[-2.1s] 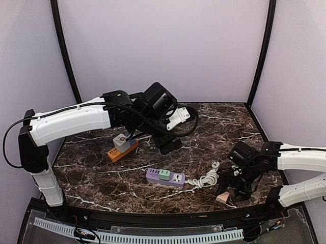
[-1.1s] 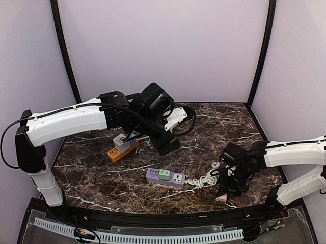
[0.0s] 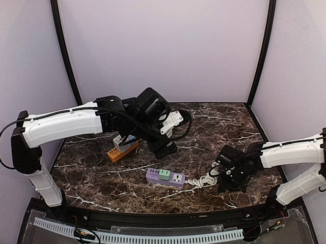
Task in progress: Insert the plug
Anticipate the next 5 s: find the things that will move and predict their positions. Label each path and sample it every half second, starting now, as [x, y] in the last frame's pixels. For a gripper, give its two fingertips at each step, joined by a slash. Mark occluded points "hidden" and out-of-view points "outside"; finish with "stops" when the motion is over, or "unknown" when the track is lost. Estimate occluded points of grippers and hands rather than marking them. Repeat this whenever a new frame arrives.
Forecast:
pink plug adapter: hidden hidden hidden hidden [207, 143] [200, 144] [193, 145] [190, 146] [192, 146] [189, 143] [180, 139]
robot's left gripper: [164, 130]/[175, 151] [161, 125]/[173, 147] [154, 110]/[170, 130] [150, 118]/[167, 124] [167, 128]/[178, 126] [180, 138]/[190, 135] [186, 142]/[195, 139] [187, 146]/[193, 144] [189, 149]/[193, 148] [187, 148]/[192, 147] [179, 136]/[184, 137]
robot's right gripper: [219, 191]/[231, 190] [220, 190]/[229, 190] [219, 177]/[228, 177] [214, 157]/[223, 156] [204, 149]/[210, 145] [194, 149]/[200, 143] [190, 150]/[195, 143] [187, 153]/[192, 146] [190, 155]/[195, 147] [190, 153]/[198, 143] [194, 151]/[209, 137]

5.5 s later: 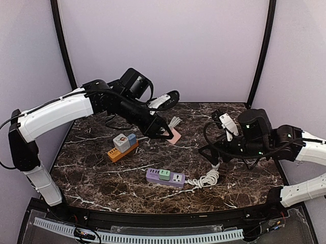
pink plug adapter: [172, 136] [172, 137] [174, 153] [177, 167] [177, 174] stops
robot's left gripper: [169, 134]/[172, 137] [167, 132]/[167, 138] [171, 151]/[169, 157] [177, 165]/[175, 171] [177, 170]/[175, 176] [178, 172]/[176, 177] [177, 172]/[176, 177] [177, 172]/[176, 178] [177, 174]/[176, 180] stops
robot's right gripper: [199, 151]/[216, 140] [204, 146]/[224, 137] [210, 144]/[231, 142] [210, 148]/[230, 147] [210, 150]/[231, 147] [211, 151]/[231, 147] [210, 152]/[230, 148] [210, 152]/[230, 147] [210, 153]/[230, 148] stops

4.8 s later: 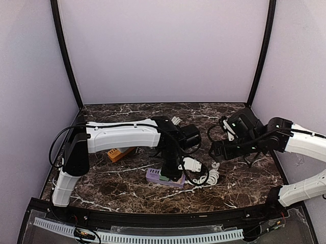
robot's left gripper: [177, 175]/[175, 181] [177, 174]/[176, 180] [177, 174]/[176, 179] [178, 172]/[177, 179] [179, 172]/[177, 181] [180, 166]/[177, 185] [183, 150]/[182, 172] [165, 116]/[170, 143] [134, 102]/[147, 127] [85, 104]/[105, 119] [62, 127]/[83, 133]
robot's right gripper: [210, 153]/[230, 148] [208, 153]/[228, 148] [204, 152]/[224, 145] [205, 150]/[225, 143] [205, 149]/[225, 142] [206, 150]/[226, 143] [208, 149]/[229, 143] [208, 145]/[229, 139] [207, 139]/[227, 134] [206, 133]/[227, 129] [208, 119]/[230, 118]

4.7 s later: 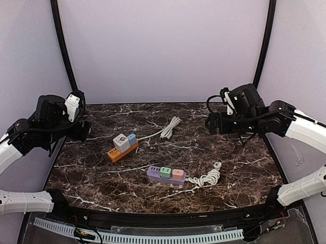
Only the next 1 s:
robot's left gripper: [70, 113]/[91, 124] [60, 131]/[80, 135] [59, 137]/[79, 139]
robot's right gripper: [206, 123]/[228, 121] [215, 116]/[236, 117] [217, 114]/[238, 117]

